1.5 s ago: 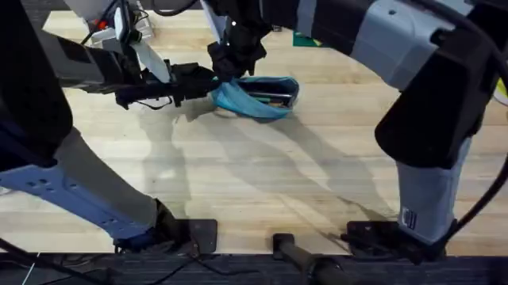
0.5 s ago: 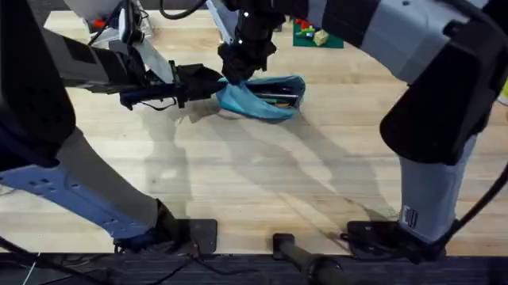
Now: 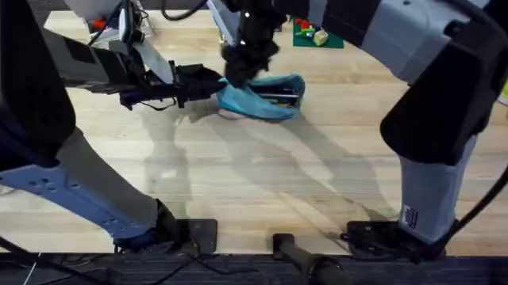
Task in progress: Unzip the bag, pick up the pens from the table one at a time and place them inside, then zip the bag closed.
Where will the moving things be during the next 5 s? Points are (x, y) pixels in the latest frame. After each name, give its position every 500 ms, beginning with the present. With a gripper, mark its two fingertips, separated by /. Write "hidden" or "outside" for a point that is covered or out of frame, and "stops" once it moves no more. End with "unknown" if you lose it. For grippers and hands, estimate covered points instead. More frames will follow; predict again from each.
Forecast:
robot's right gripper: (245, 84)/(249, 81) (272, 86)/(302, 62) (262, 56)/(297, 34) (266, 36)/(307, 22) (299, 12)/(347, 6) outside (315, 36)/(368, 30) (313, 69)/(359, 70) (285, 94)/(329, 90) (250, 101)/(294, 100) (242, 104)/(284, 106)

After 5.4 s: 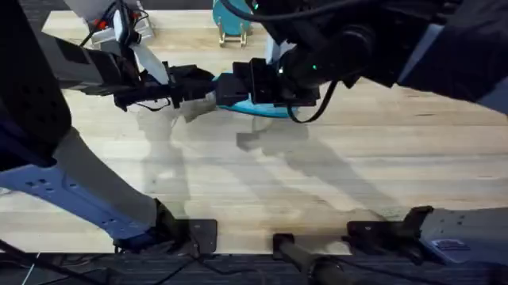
robot's right gripper: (232, 101)/(275, 103) (228, 91)/(270, 93) (223, 105)/(264, 104) (216, 93)/(255, 93) (217, 90)/(254, 90) (214, 90)/(250, 90) (217, 86)/(250, 86) (219, 86)/(252, 86) (227, 85)/(251, 84) (235, 84)/(241, 84) (237, 84)/(237, 84)

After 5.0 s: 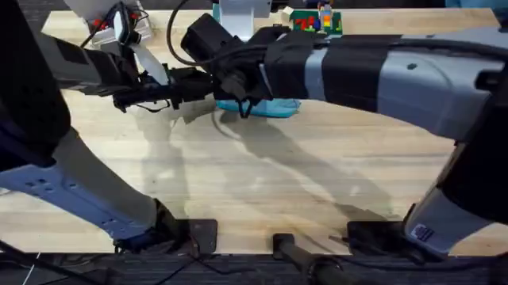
robot's right gripper: (237, 84)/(237, 84) (236, 82)/(236, 82) (233, 73)/(233, 73) (240, 76)/(240, 76) (249, 79)/(249, 79) (269, 69)/(269, 69) (286, 68)/(286, 68) (288, 68)/(288, 68) (294, 44)/(297, 44) (259, 53)/(309, 47) (255, 67)/(307, 64)

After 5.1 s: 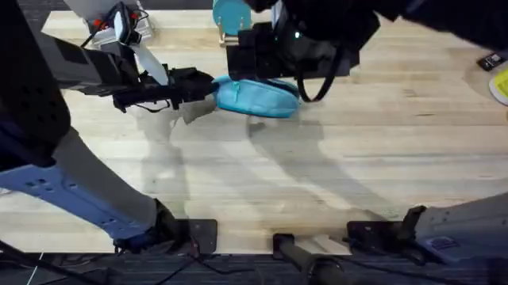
robot's right gripper: (258, 73)/(310, 70) (272, 89)/(323, 92) (282, 73)/(334, 83) (264, 72)/(307, 86) (242, 91)/(284, 98) (221, 97)/(262, 98) (214, 97)/(251, 96) (217, 90)/(253, 88) (222, 88)/(257, 87) (226, 87)/(258, 90) (233, 88)/(253, 90)

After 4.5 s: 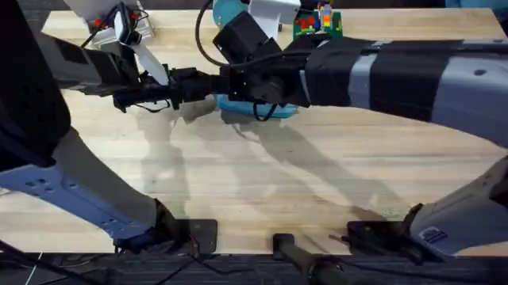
robot's right gripper: (226, 87)/(258, 90) (233, 88)/(253, 90) (229, 92)/(253, 92) (212, 86)/(250, 84) (224, 93)/(262, 93) (222, 90)/(257, 91) (230, 82)/(258, 83) (243, 81)/(244, 82) (243, 82)/(243, 82) (231, 89)/(231, 89) (244, 83)/(244, 83)

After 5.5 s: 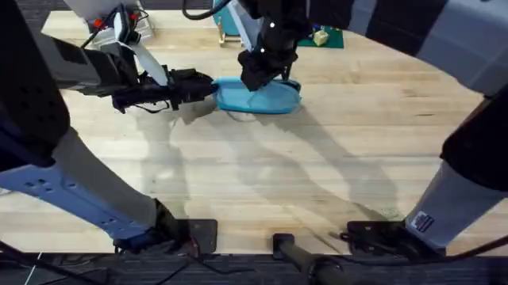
robot's left gripper: (216, 83)/(216, 83) (216, 83)/(216, 83) (216, 83)/(216, 83) (216, 83)/(216, 83) (216, 83)/(216, 83) (217, 83)/(217, 83) (217, 83)/(217, 83) (217, 83)/(217, 83) (217, 83)/(217, 83) (217, 83)/(217, 83) (207, 76)/(219, 94)
robot's right gripper: (258, 86)/(258, 86) (272, 86)/(272, 86) (286, 87)/(286, 87) (305, 88)/(305, 88) (311, 88)/(311, 88) (318, 90)/(319, 90) (331, 95)/(332, 95) (337, 98)/(337, 98) (336, 97)/(337, 96) (330, 77)/(371, 65) (329, 67)/(375, 51)

